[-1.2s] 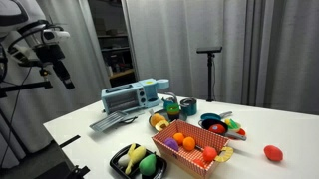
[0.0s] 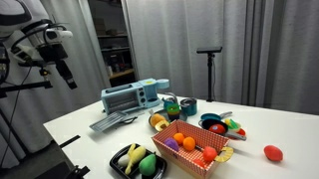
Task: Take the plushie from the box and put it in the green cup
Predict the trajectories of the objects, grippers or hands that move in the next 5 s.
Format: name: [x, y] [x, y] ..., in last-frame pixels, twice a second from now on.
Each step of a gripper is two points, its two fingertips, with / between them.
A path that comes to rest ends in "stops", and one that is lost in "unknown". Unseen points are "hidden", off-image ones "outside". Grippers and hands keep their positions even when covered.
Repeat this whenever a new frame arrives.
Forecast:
robot gripper: [72, 89]/[75, 88] [98, 86]/[100, 85] [110, 86]/[112, 84] [114, 87]/[116, 85] [124, 88]/[126, 85] [140, 99]/[144, 95] [149, 109]/[154, 103] [154, 116]/[160, 109] [159, 122]/[166, 115] [164, 132]/[172, 124] [169, 142]/[177, 133]

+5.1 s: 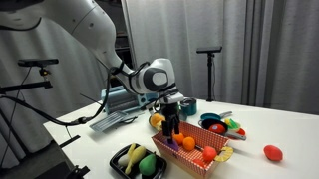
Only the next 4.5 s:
purple plushie: [171, 145] [171, 143] [171, 142] [171, 138] [170, 116] [165, 97] [163, 94] [170, 96] [171, 100] [172, 103]
robot gripper: [170, 143]/[177, 134] [166, 144]/[173, 136] [165, 141]/[169, 136] [165, 133]/[167, 132] [163, 112]/[165, 111] [159, 93]/[161, 92] [158, 91]/[160, 90] [164, 93]/[166, 91] [164, 95]/[166, 93] [165, 97]/[166, 94]

